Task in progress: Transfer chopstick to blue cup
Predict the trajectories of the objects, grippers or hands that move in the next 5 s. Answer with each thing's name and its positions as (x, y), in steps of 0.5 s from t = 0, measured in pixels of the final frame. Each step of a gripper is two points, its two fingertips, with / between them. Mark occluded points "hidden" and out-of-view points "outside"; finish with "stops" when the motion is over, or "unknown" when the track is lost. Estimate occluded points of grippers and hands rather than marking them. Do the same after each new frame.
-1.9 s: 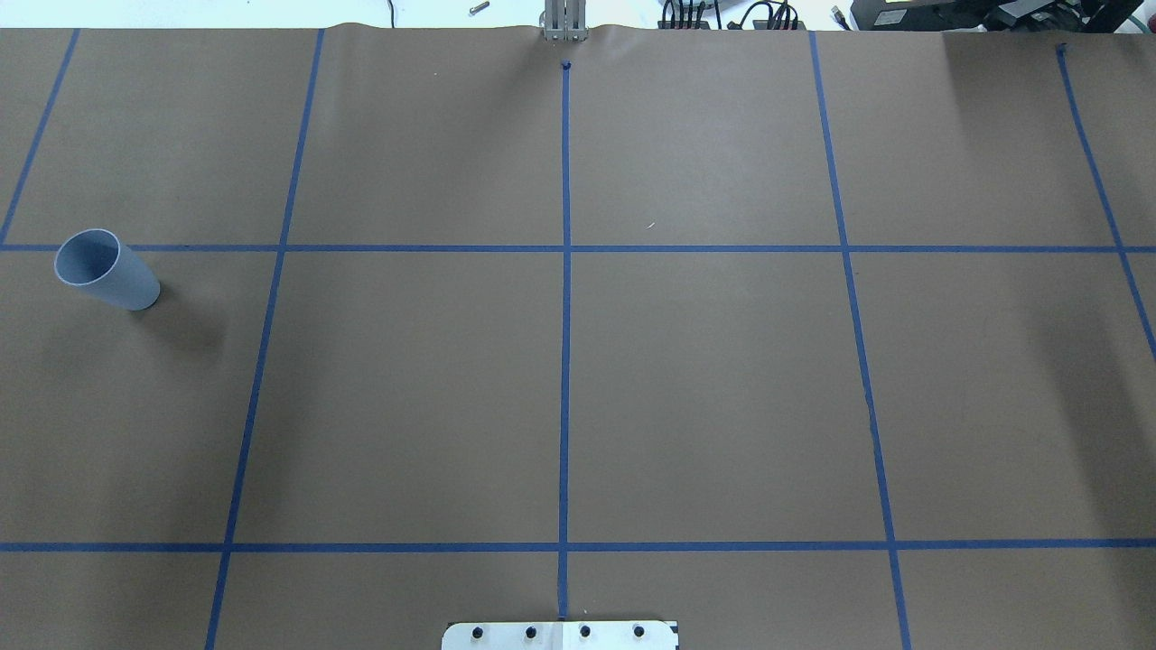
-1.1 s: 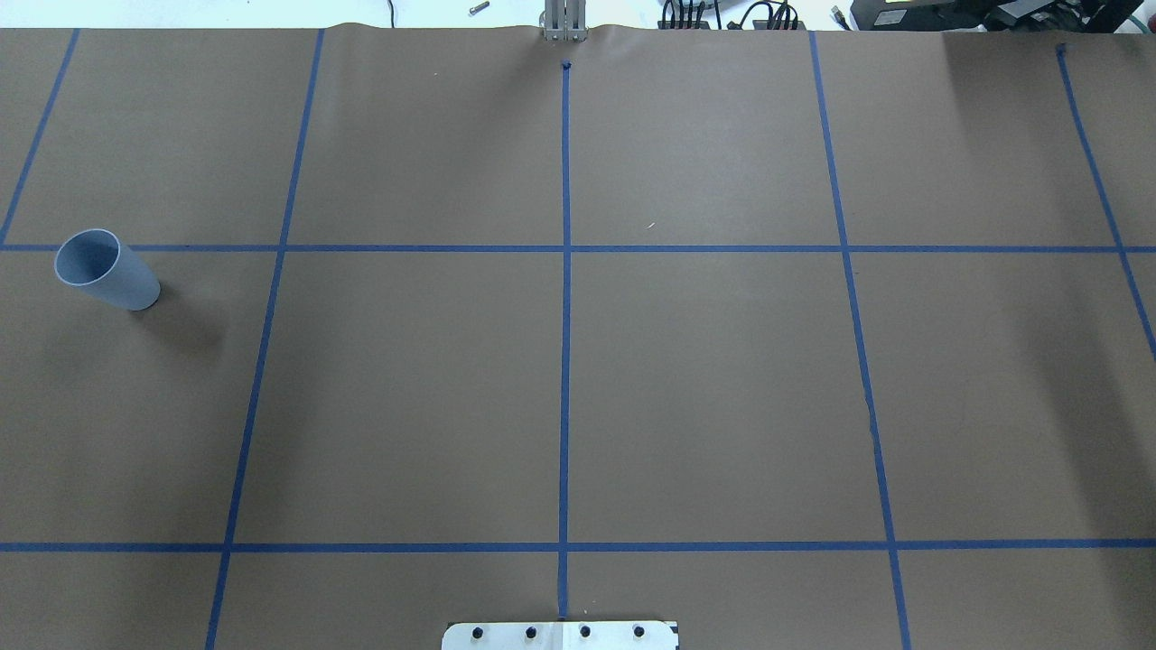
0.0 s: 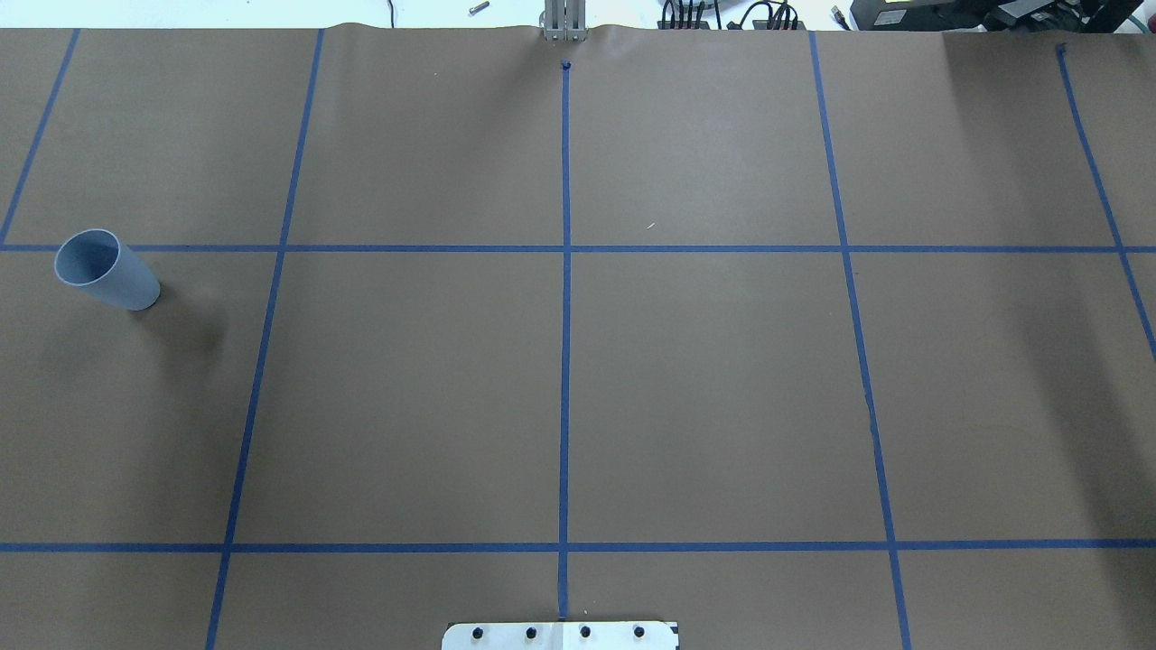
blue cup: (108, 271) (108, 271) (110, 270) (134, 257) (222, 217) (429, 251) (531, 283) (577, 323) (581, 357) stops
robot's left gripper: outside outside/(55, 233) (44, 236)/(102, 251) (110, 251)/(124, 256) (199, 208)/(202, 209) (399, 249)/(402, 249) (530, 296)/(534, 296) (548, 316)/(552, 316) (551, 359)/(555, 359) (531, 353)/(564, 359) (457, 289)/(528, 306)

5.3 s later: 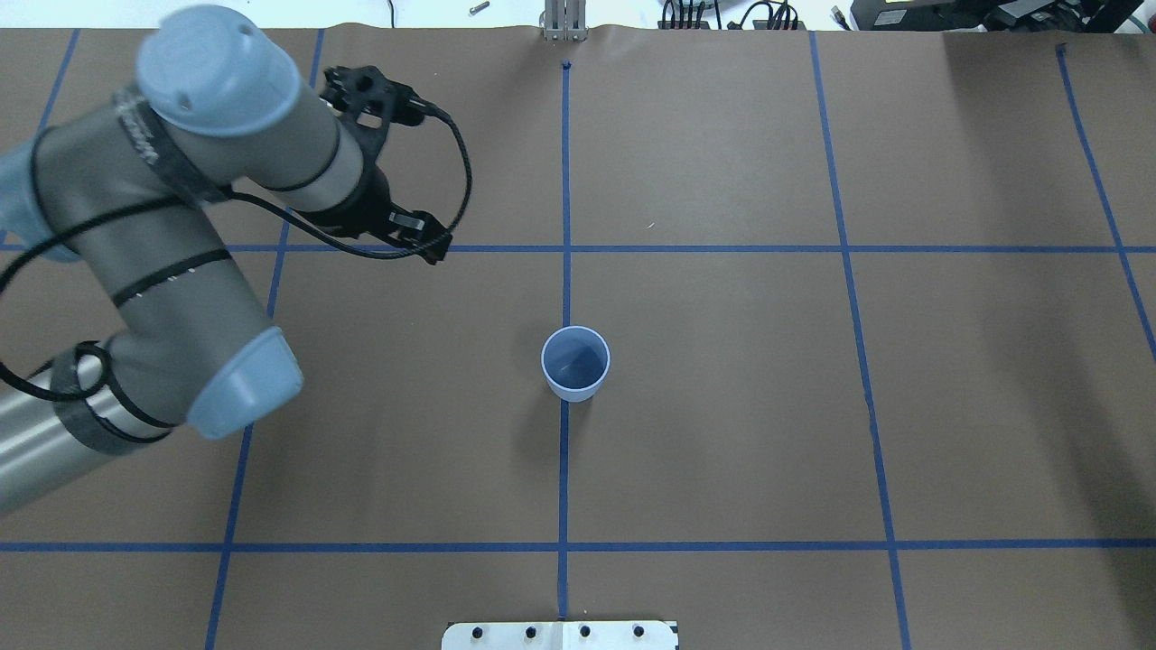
robot's left gripper: (365, 232)/(435, 256) (109, 123)/(167, 166) outside outside outside outside outside outside outside outside outside

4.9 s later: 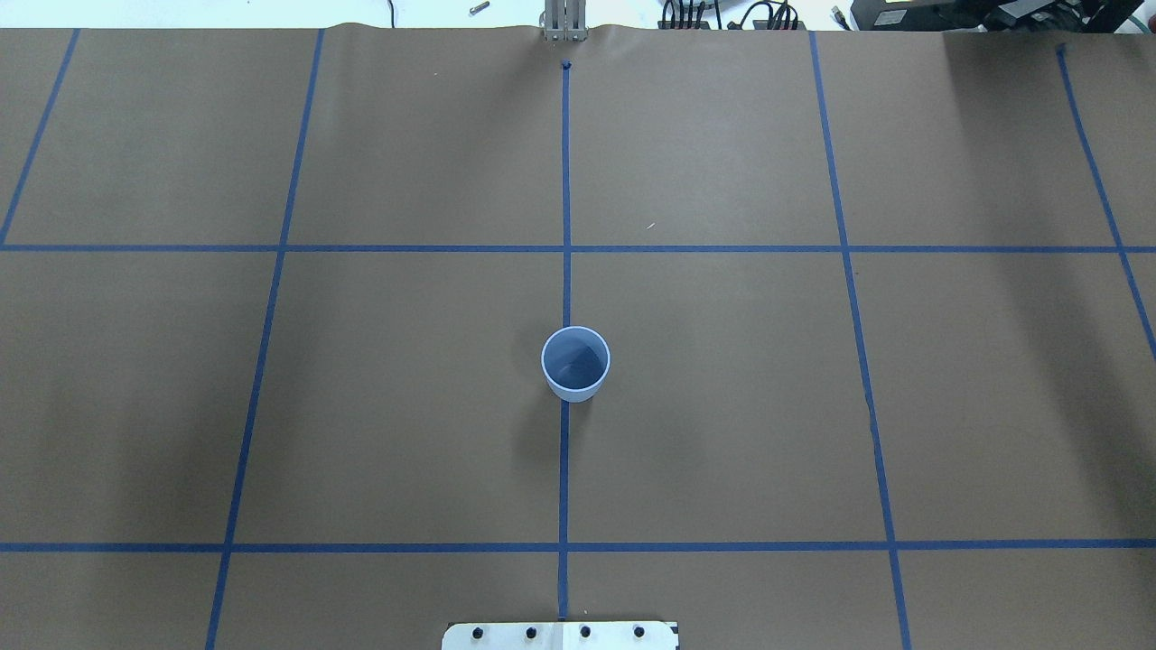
pink chopstick: hidden (943, 161) (768, 180) (659, 224) (614, 282) (607, 317) (602, 326) stops
robot's right gripper: outside (1060, 78)/(1067, 82) (816, 112)/(823, 117) (692, 158)/(699, 164) (652, 227)/(658, 233) (640, 264)/(646, 269) (627, 255)/(650, 274) (641, 181)/(709, 225) (800, 104)/(880, 132) (1008, 123)/(1095, 127) outside

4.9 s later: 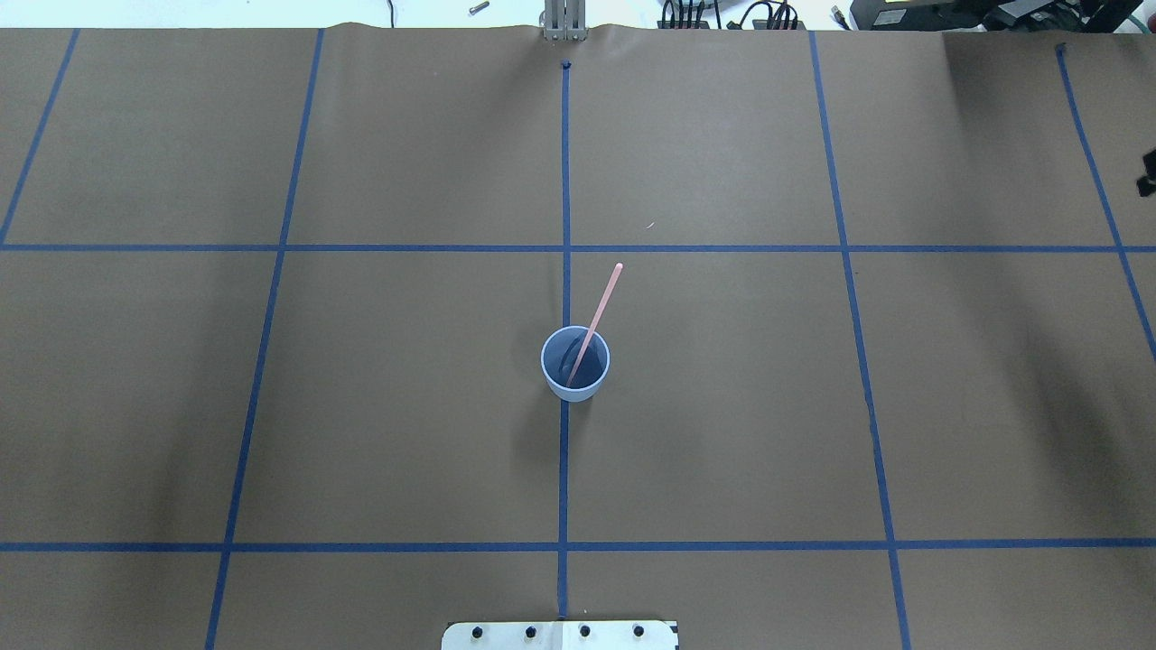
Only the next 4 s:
robot's right gripper: (1140, 185)/outside outside outside outside outside outside stops

